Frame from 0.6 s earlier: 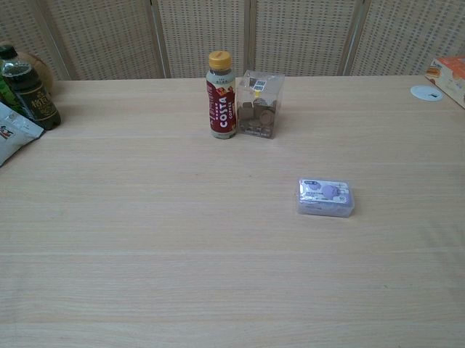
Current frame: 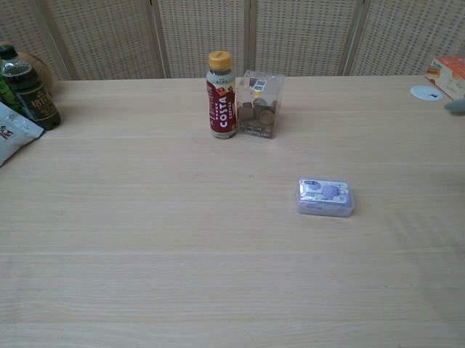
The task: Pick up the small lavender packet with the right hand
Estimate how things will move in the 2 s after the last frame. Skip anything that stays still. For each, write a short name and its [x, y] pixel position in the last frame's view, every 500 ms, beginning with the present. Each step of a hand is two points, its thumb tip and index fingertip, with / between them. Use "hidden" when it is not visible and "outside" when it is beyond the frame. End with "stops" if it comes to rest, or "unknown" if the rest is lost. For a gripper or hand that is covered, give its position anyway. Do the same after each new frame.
small lavender packet: [325, 197] [325, 197] [325, 197] [324, 192] [302, 143]
right robot hand: [464, 199]/[445, 107] [367, 225]/[341, 142] [327, 227]/[307, 153] [325, 212]/[319, 167] [304, 168]/[302, 120]

